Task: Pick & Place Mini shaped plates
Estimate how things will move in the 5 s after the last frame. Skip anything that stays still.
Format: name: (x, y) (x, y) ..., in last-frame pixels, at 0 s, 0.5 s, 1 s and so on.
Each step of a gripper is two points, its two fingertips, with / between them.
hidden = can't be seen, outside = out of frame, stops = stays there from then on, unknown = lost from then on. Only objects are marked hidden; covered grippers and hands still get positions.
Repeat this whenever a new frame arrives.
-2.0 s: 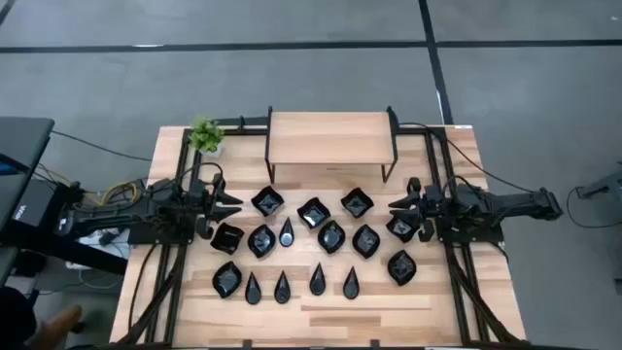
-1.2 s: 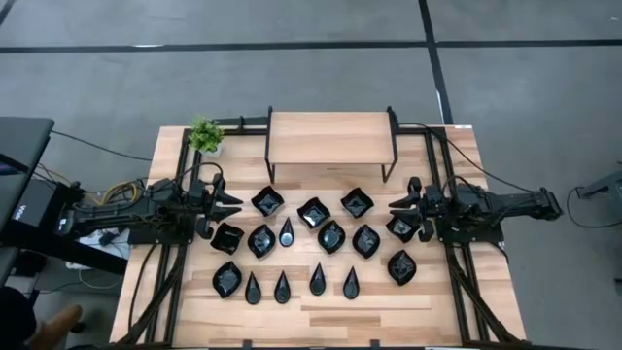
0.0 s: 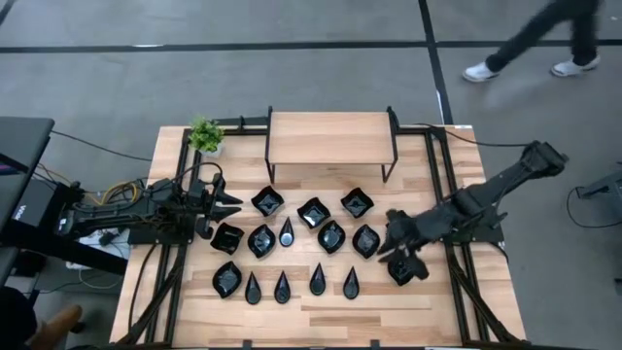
robot's right gripper: (380, 266)/(378, 259) (374, 283)/(375, 279) (368, 291)/(369, 287) (365, 295)/(367, 291) (371, 282)/(376, 279) (361, 292)/(365, 290) (359, 288)/(363, 286) (355, 284)/(363, 279) (352, 286)/(359, 282) (354, 284)/(358, 281) (355, 282)/(357, 281)

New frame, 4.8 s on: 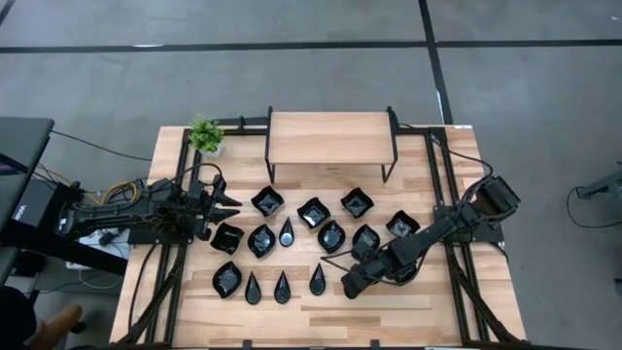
black teardrop plate: (351, 285) (352, 285) (351, 287) (346, 288) (328, 288) (310, 269) (327, 202) (361, 150) (370, 134) stops
robot's right gripper: (354, 283)/(357, 281) (356, 282)/(356, 282) (355, 283)/(355, 283) (347, 282)/(347, 282) (327, 280)/(327, 280) (308, 267)/(308, 267) (326, 188)/(326, 188) (369, 134)/(369, 134) stops

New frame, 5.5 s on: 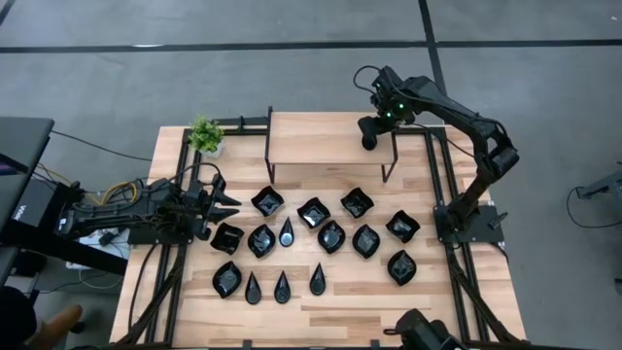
robot's left gripper: (241, 205)/(239, 211) (241, 205)/(239, 211) (241, 205)/(239, 211) (241, 204)/(239, 211) (241, 204)/(239, 211) (239, 212)/(236, 219) (238, 217)/(234, 223) stops
robot's right gripper: (371, 134)/(373, 133) (376, 129)/(379, 128) (380, 152)/(381, 151) (366, 233)/(367, 231) (345, 276)/(346, 274) (322, 283)/(326, 279) (317, 277)/(324, 271) stops

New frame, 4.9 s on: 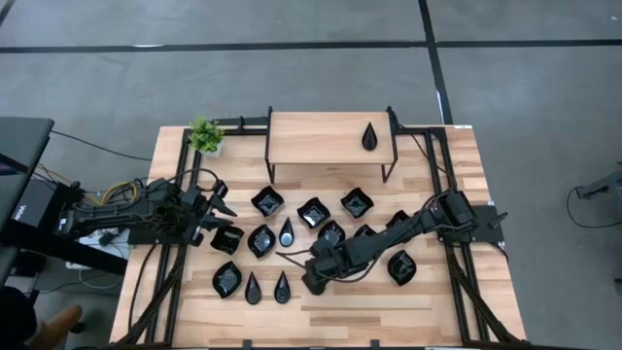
black teardrop plate: (318, 281) (318, 281) (318, 281) (320, 284) (319, 272) (343, 195) (364, 140) (370, 134) stops
robot's right gripper: (317, 276)/(323, 270) (318, 278)/(324, 273) (320, 279)/(324, 275) (320, 276)/(320, 276) (315, 265)/(315, 265) (345, 185)/(345, 185) (371, 122)/(371, 122) stops

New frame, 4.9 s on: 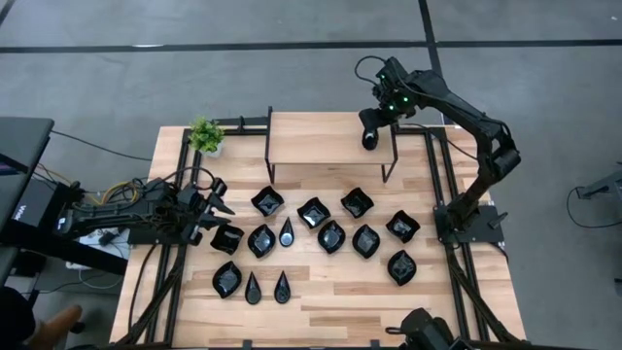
robot's right gripper: (371, 126)/(371, 126) (371, 128)/(371, 128) (370, 126)/(371, 126) (377, 120)/(378, 120) (361, 135)/(361, 134) (358, 136)/(358, 136) (375, 132)/(375, 132) (382, 141)/(382, 141) stops

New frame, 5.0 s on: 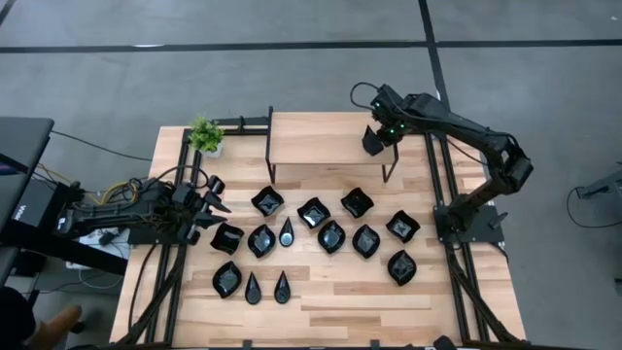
robot's left gripper: (231, 212)/(227, 219) (230, 212)/(227, 219) (230, 212)/(227, 219) (230, 212)/(227, 219) (230, 212)/(227, 219) (230, 212)/(225, 217) (259, 222)/(254, 227) (288, 226)/(285, 230) (295, 217)/(294, 220) (296, 224)/(298, 226) (290, 225)/(293, 227)
robot's right gripper: (380, 140)/(380, 140) (379, 141)/(379, 141) (378, 141)/(378, 141) (380, 131)/(380, 131) (404, 133)/(404, 133) (401, 159)/(401, 159) (402, 165)/(402, 165) (399, 175)/(399, 175) (395, 183)/(395, 183) (400, 190)/(400, 190) (400, 190)/(400, 190)

